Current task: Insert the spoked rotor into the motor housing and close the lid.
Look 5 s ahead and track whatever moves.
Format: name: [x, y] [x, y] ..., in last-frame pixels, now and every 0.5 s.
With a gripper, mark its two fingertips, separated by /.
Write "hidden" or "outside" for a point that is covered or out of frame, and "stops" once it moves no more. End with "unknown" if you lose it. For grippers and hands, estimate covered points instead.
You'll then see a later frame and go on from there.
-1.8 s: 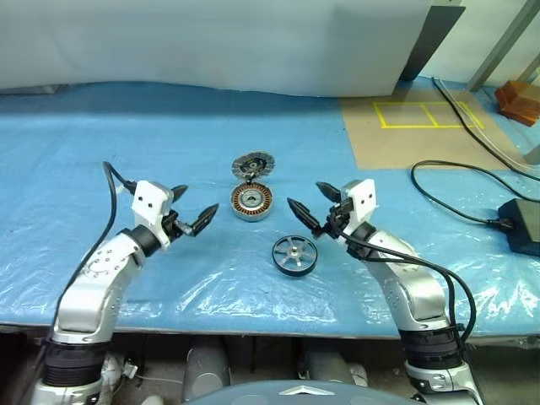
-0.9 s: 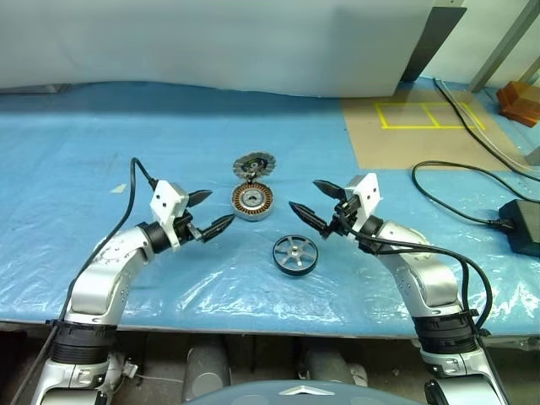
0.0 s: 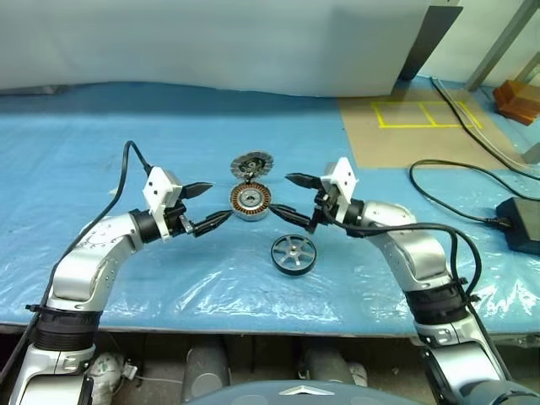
motor housing with copper coils: [251, 202] [251, 202] [251, 202] [251, 202] [251, 202] [251, 228] [245, 254] [242, 261] stops
round metal motor lid: [253, 165] [253, 165] [254, 165] [255, 165] [254, 166] [252, 189] [244, 211] [239, 217] [243, 222] [251, 230] [251, 230]
left gripper: [213, 185]/[233, 211] [205, 196]/[226, 219] [205, 200]/[228, 222] [204, 205]/[229, 226] [208, 206]/[234, 227] [202, 205]/[228, 225] [200, 208]/[227, 230] [207, 208]/[233, 232] [215, 207]/[239, 232] [234, 241]/[250, 281] [238, 234]/[255, 273]
right gripper: [285, 175]/[267, 205] [247, 181]/[240, 214] [249, 187]/[244, 219] [251, 193]/[248, 224] [252, 198]/[250, 221] [250, 226]/[252, 245] [244, 251]/[247, 271] [245, 250]/[245, 273] [273, 237]/[268, 263] [315, 234]/[305, 257] [305, 214]/[294, 240]

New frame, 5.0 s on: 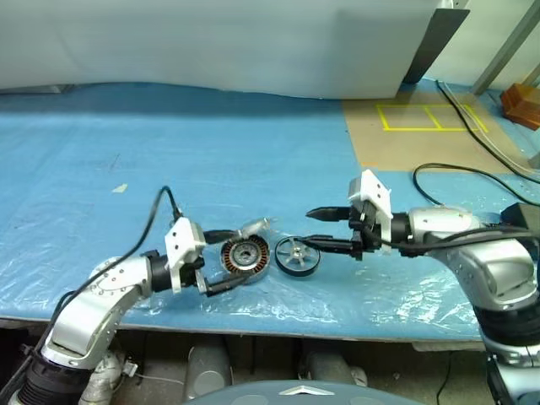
motor housing with copper coils: [245, 259] [245, 262] [245, 262] [245, 262] [241, 250] [234, 237] [232, 233] stops
round metal motor lid: [251, 230] [250, 238] [249, 236] [250, 235] [251, 222] [247, 210] stops
left gripper: [238, 234]/[255, 273] [188, 195]/[211, 225] [205, 238]/[222, 275] [228, 258]/[244, 299] [243, 234]/[258, 272] [245, 216]/[260, 251] [198, 209]/[216, 240] [163, 210]/[190, 230] [158, 212]/[187, 225] [168, 213]/[191, 222] [174, 216]/[188, 222]
right gripper: [305, 214]/[294, 240] [300, 223]/[293, 248] [303, 222]/[299, 249] [303, 222]/[300, 249] [304, 224]/[299, 249] [303, 226]/[298, 250] [298, 226]/[292, 251] [296, 216]/[288, 239] [303, 205]/[292, 226] stops

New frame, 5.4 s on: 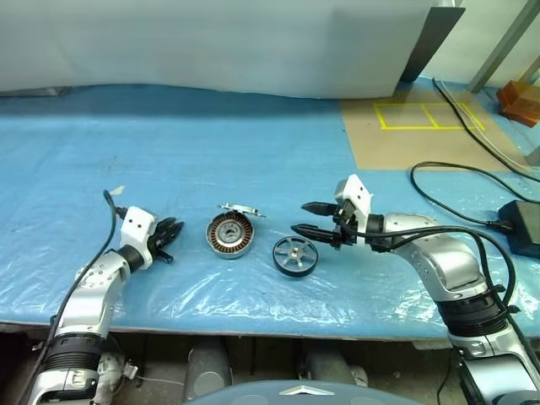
small metal washer: [176, 222] [206, 226] [239, 224] [242, 226] [240, 228] [237, 229] [232, 231] [232, 231] [232, 231] [232, 231] hidden
left gripper: [176, 219]/[184, 223] [205, 221]/[211, 228] [237, 219]/[242, 227] [241, 221]/[246, 229] [239, 223]/[243, 231] [238, 220]/[244, 235] [216, 220]/[228, 243] [177, 235]/[193, 253] [190, 237]/[207, 254] [235, 236]/[248, 257] [239, 231]/[251, 253]
right gripper: [300, 207]/[290, 227] [303, 207]/[293, 227] [311, 210]/[300, 229] [316, 212]/[305, 230] [316, 212]/[304, 231] [315, 212]/[303, 230] [303, 212]/[293, 228] [269, 219]/[267, 225] [237, 219]/[235, 223] [237, 218]/[236, 221] [228, 210]/[226, 213]

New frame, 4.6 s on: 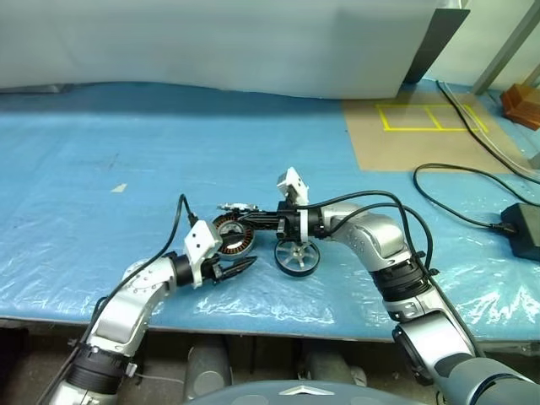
round metal motor lid: [240, 208] [236, 206] [233, 203] [233, 192] [233, 191] [229, 192] [229, 192] [229, 194] [229, 189] stops
left gripper: [245, 235]/[257, 257] [238, 230]/[249, 252] [232, 225]/[243, 247] [231, 225]/[242, 247] [232, 225]/[243, 247] [208, 219]/[221, 240] [191, 234]/[206, 251] [195, 233]/[210, 251] [200, 229]/[215, 247] [203, 226]/[219, 246] [212, 238]/[226, 261]
right gripper: [239, 218]/[237, 221] [225, 208]/[223, 211] [214, 199]/[212, 202] [226, 183]/[225, 186] [224, 179]/[222, 183] [228, 205]/[226, 209] [214, 223]/[213, 227] [214, 234]/[213, 238] [211, 215]/[210, 219] [218, 224]/[217, 228] [255, 223]/[257, 234]

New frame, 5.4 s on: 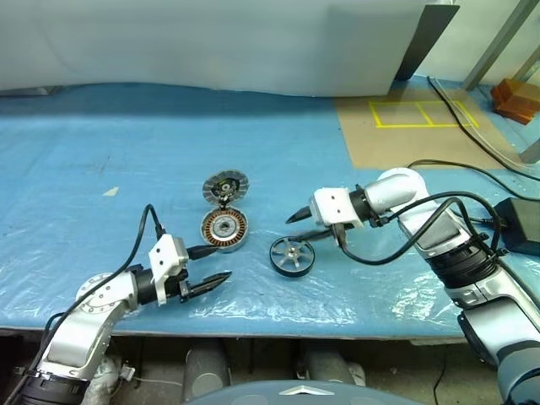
spoked rotor: [292, 256] [292, 256] [292, 255] [293, 256] [295, 259] [294, 259] [288, 255] [269, 240] [237, 219] [223, 213] [223, 213]
left gripper: [219, 247]/[232, 273] [237, 253]/[247, 281] [240, 253]/[251, 280] [240, 251]/[253, 276] [241, 253]/[253, 279] [239, 255]/[251, 280] [238, 251]/[251, 276] [216, 240]/[231, 263] [188, 224]/[205, 245] [186, 219]/[202, 239] [189, 220]/[206, 240]
right gripper: [285, 223]/[289, 240] [286, 233]/[303, 265] [283, 233]/[300, 266] [280, 234]/[296, 266] [278, 241]/[297, 272] [281, 246]/[295, 267] [281, 250]/[287, 259] [264, 233]/[268, 243] [233, 209]/[236, 220] [220, 202]/[221, 209] [222, 201]/[222, 207]

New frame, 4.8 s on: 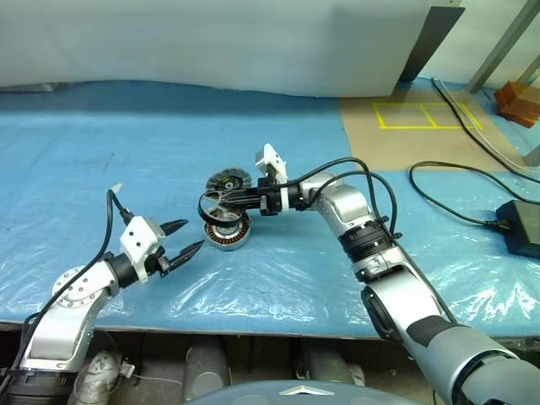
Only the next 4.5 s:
spoked rotor: [221, 209] [226, 219] [226, 218] [226, 219] stops
left gripper: [188, 220]/[205, 240] [192, 219]/[208, 240] [195, 222]/[210, 243] [197, 222]/[212, 243] [198, 223]/[212, 244] [199, 223]/[213, 244] stops
right gripper: [219, 197]/[219, 202] [225, 208]/[225, 213] [225, 206]/[225, 212] [224, 208]/[224, 214] [223, 209]/[219, 224] [221, 210]/[217, 222] [219, 211]/[216, 218] [224, 204]/[216, 221] [223, 207]/[219, 217] [222, 210]/[219, 218]

